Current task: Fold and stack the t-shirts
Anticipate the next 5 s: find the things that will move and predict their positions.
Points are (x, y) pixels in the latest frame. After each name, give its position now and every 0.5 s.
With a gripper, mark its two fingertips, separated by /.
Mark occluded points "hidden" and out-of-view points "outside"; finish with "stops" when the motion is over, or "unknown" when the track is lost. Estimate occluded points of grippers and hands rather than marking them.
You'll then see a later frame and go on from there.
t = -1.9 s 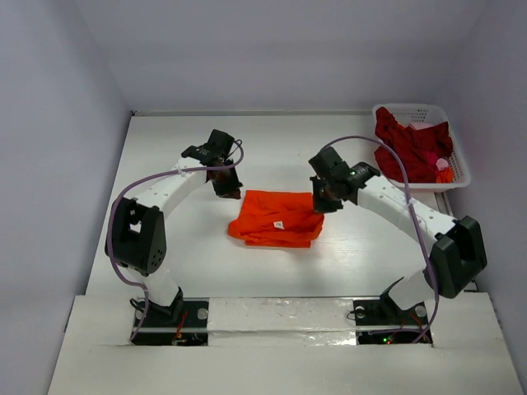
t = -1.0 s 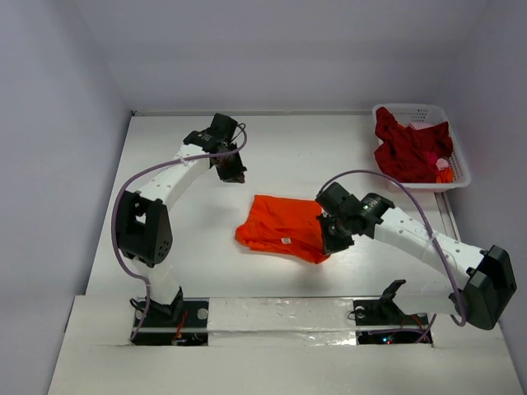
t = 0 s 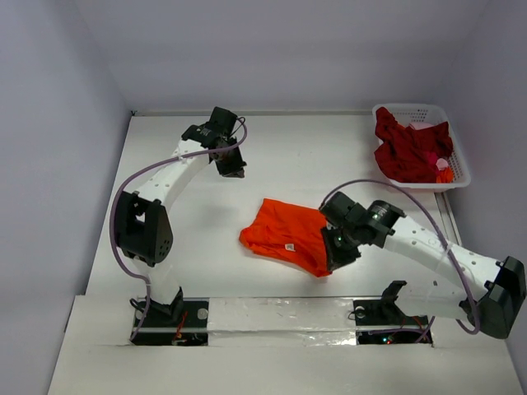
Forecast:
orange t-shirt: (290, 235) (290, 235) (290, 235) (290, 235) (288, 233) (287, 218) (287, 208) stops
robot's left gripper: (243, 176)/(243, 175) (247, 185)/(248, 184) (253, 184)/(253, 184) (256, 184)/(257, 184) (263, 187)/(264, 187) (259, 207)/(259, 207) (254, 208)/(261, 206) (260, 195)/(267, 193) (255, 189)/(261, 188) (258, 193)/(263, 193) (261, 199)/(266, 199)
robot's right gripper: (327, 270)/(329, 270) (294, 241)/(294, 241) (299, 226)/(299, 226) (297, 220)/(297, 220) (294, 224)/(294, 224) (294, 208)/(294, 208) (294, 200)/(294, 200) stops

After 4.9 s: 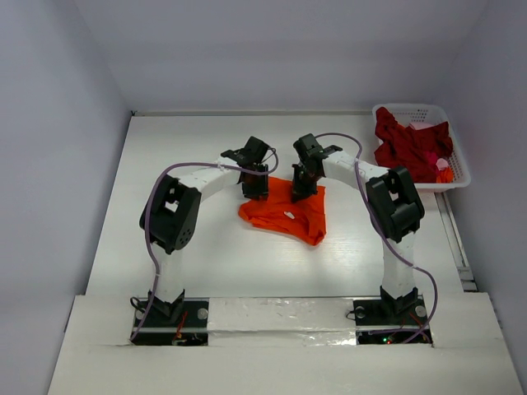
orange t-shirt: (287, 208) (287, 208) (287, 208) (287, 208) (287, 208) (287, 208) (286, 208) (285, 207) (284, 203) (284, 198) (284, 197)
robot's left gripper: (261, 199)/(266, 199) (260, 201)/(265, 200) (260, 199)/(269, 199) (256, 199)/(265, 200) (259, 200)/(262, 200) (260, 203)/(261, 203) (255, 206)/(256, 206) (250, 207)/(251, 207) (245, 221)/(246, 221) (245, 231)/(245, 231) (259, 186)/(260, 185)
robot's right gripper: (294, 201)/(294, 201) (294, 201)/(294, 201) (294, 201)/(294, 201) (294, 201)/(294, 201) (294, 201)/(294, 201) (294, 201)/(294, 201) (293, 200)/(293, 200) (292, 197)/(292, 197) (289, 192)/(289, 192) (291, 186)/(291, 186) (291, 188)/(291, 188)

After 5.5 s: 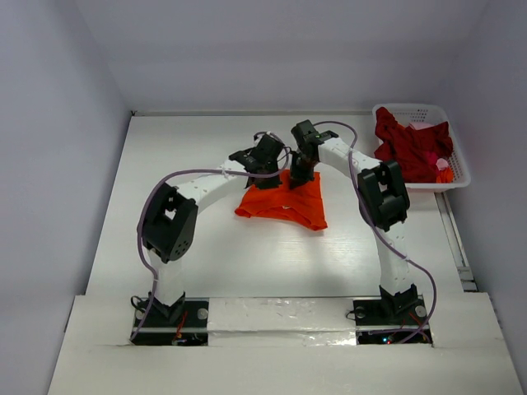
orange t-shirt: (284, 197) (284, 199) (284, 199) (284, 199) (284, 199) (284, 199) (284, 195) (284, 189) (286, 188) stops
robot's left gripper: (275, 186)/(276, 186) (273, 216)/(274, 216) (271, 218)/(272, 218) (295, 193)/(296, 193) (291, 209)/(292, 209) (288, 218)/(289, 218) (290, 222)/(290, 222) (296, 214)/(297, 214) (296, 214)/(296, 214) (296, 211)/(296, 211) (294, 208)/(295, 208)
robot's right gripper: (291, 188)/(291, 188) (291, 188)/(291, 188) (291, 186)/(291, 186) (291, 186)/(291, 186) (291, 187)/(291, 187) (291, 186)/(291, 186) (288, 182)/(288, 182) (287, 176)/(287, 176) (287, 175)/(287, 175) (285, 171)/(298, 173) (281, 164)/(302, 167)

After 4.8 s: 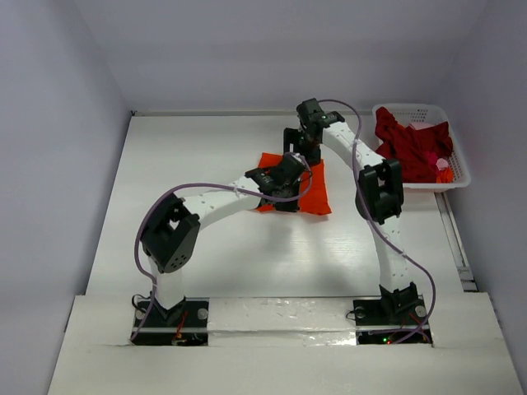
robot's left gripper: (296, 210)/(296, 210) (282, 195)/(283, 195) (265, 172)/(265, 172) (267, 172)/(268, 172) (266, 173)/(267, 172) (262, 183)/(263, 183) (260, 185)/(261, 185) (250, 168)/(269, 163) (188, 154)/(217, 141) (157, 176)/(188, 165) (162, 177)/(191, 167)
robot's right gripper: (282, 165)/(302, 168) (295, 166)/(306, 167) (305, 181)/(305, 181) (306, 187)/(306, 187) (306, 197)/(306, 197) (306, 197)/(306, 197) (305, 197)/(305, 197) (302, 193)/(306, 194) (336, 132)/(360, 139) (385, 156)/(412, 169) (387, 150)/(415, 160)

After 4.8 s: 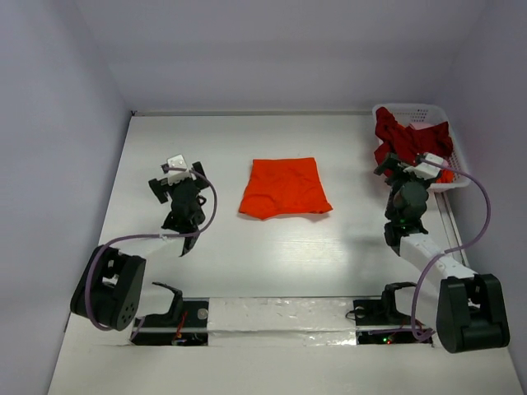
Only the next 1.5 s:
robot's left gripper: (161, 179)/(189, 167) (160, 188)/(190, 181) (151, 196)/(179, 187) (152, 196)/(180, 187)

